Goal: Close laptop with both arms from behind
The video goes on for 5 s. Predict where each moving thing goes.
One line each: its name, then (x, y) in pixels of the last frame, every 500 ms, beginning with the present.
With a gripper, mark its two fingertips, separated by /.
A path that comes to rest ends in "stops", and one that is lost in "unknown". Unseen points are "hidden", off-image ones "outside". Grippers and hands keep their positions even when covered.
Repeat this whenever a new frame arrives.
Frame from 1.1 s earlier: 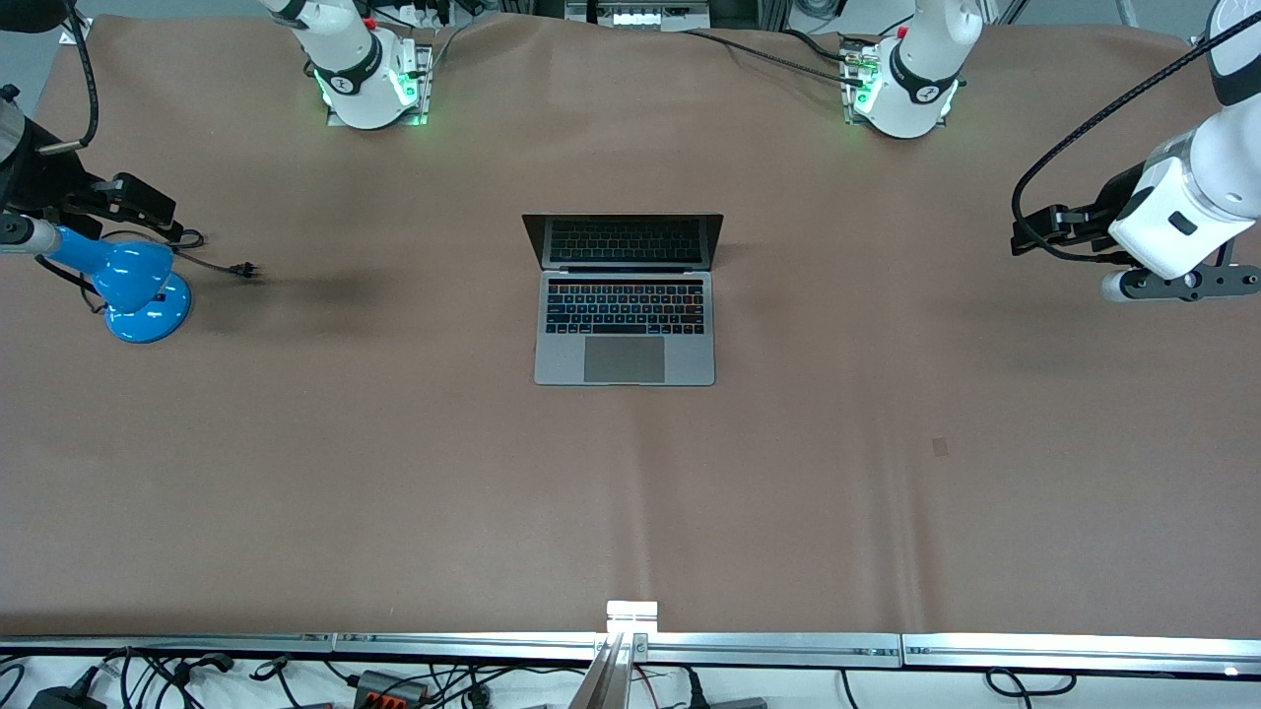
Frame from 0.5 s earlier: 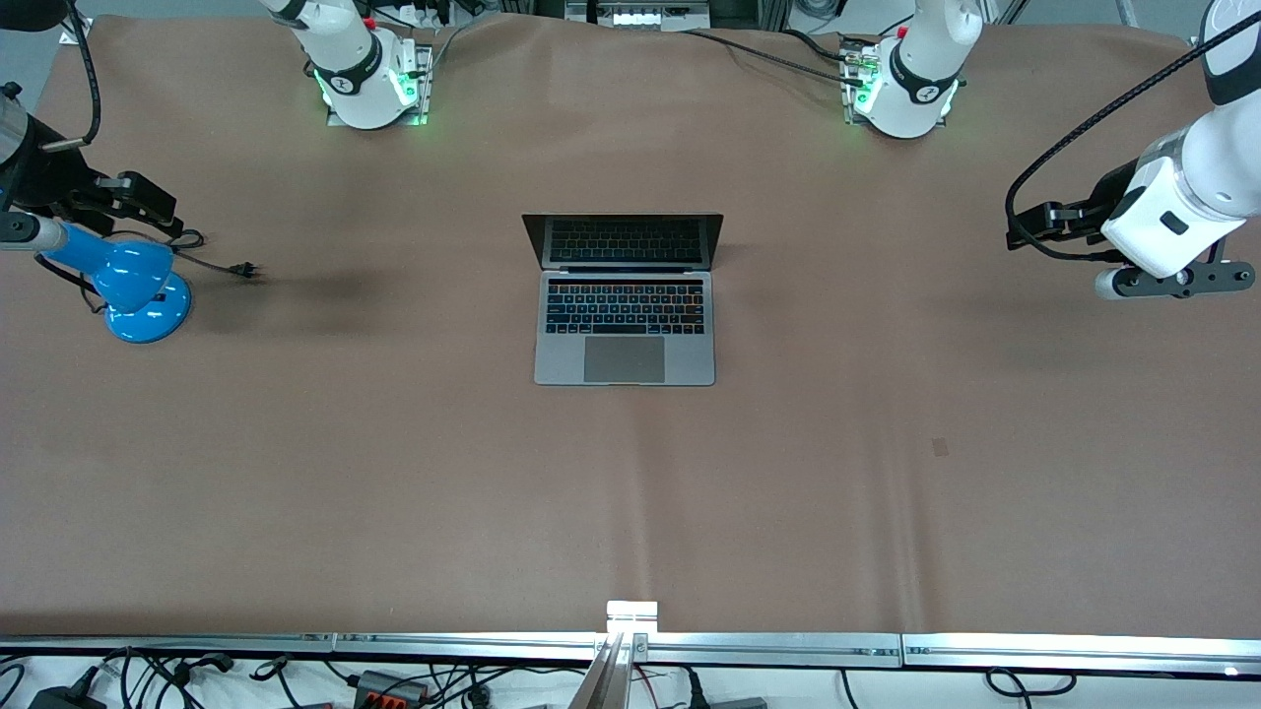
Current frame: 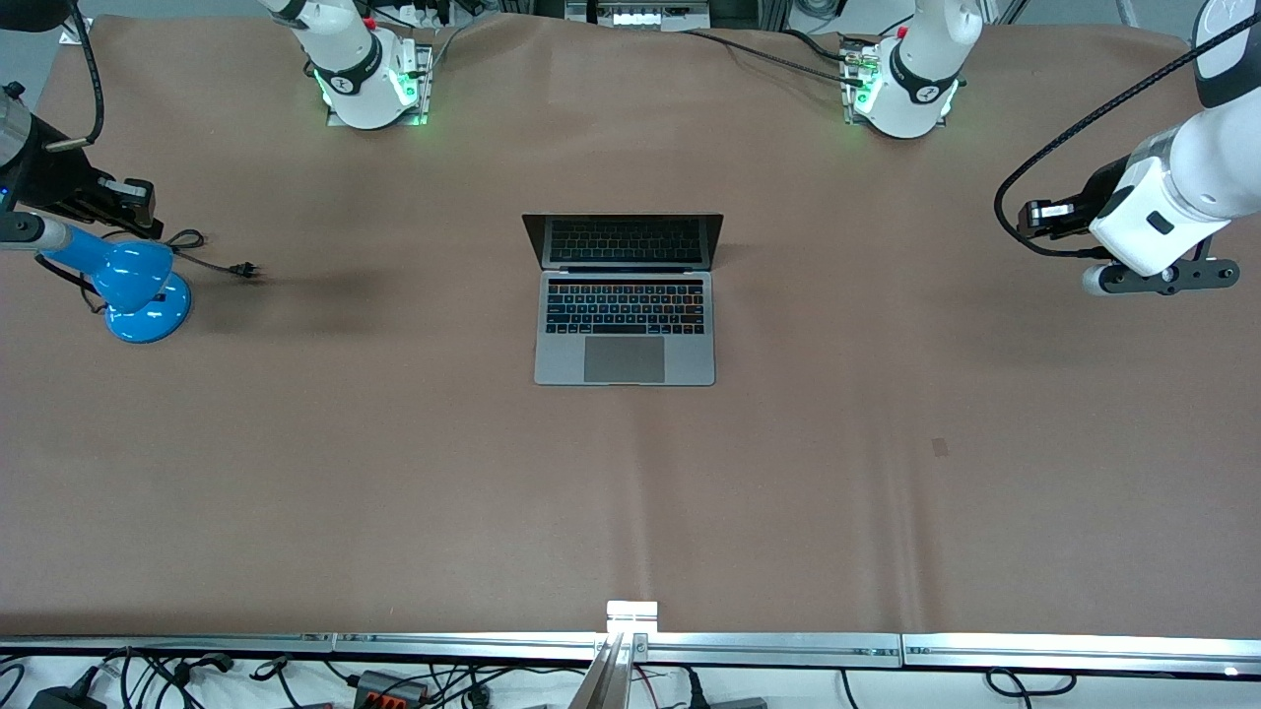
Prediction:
silver laptop: (625, 299) (625, 299) (625, 299) (625, 299) (625, 299) (625, 307) (625, 316) (625, 324) stops
robot's left gripper: (1018, 234)/(1050, 232) (1010, 226)/(1011, 226) (885, 219)/(886, 219) (785, 184)/(786, 184) (730, 170)/(730, 170) (708, 191)/(708, 191) (694, 218)/(694, 218) (693, 261)/(694, 261) (697, 307)/(697, 307) (702, 322)/(703, 322) (694, 329)/(695, 330)
robot's right gripper: (149, 233)/(160, 233) (186, 220)/(187, 220) (302, 211)/(302, 211) (451, 180)/(451, 180) (527, 177)/(527, 177) (541, 199)/(541, 199) (544, 227)/(545, 227) (540, 268)/(540, 268) (544, 314)/(545, 314) (545, 344)/(545, 344) (545, 346)/(545, 346)

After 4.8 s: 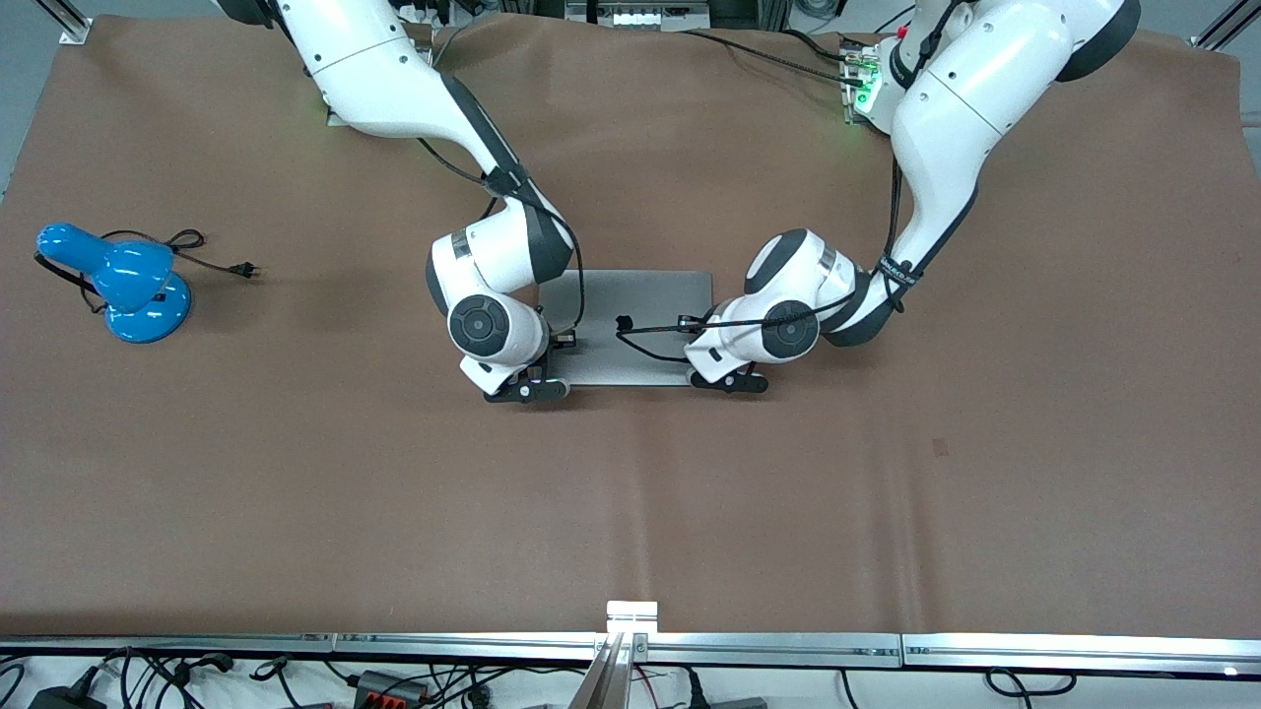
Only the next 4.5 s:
robot's left gripper: (697, 327)/(697, 327) (701, 338)/(702, 338) (800, 333)/(800, 333) (890, 318)/(895, 317) (1047, 286)/(1081, 285) (1037, 278)/(1112, 276) (1036, 269)/(1111, 266) stops
robot's right gripper: (545, 345)/(546, 345) (542, 357)/(542, 357) (449, 347)/(450, 347) (308, 335)/(334, 334) (191, 348)/(269, 349) (89, 350)/(165, 353) (88, 326)/(166, 327) (109, 268)/(185, 269) (106, 252)/(182, 253) (108, 251)/(184, 251)

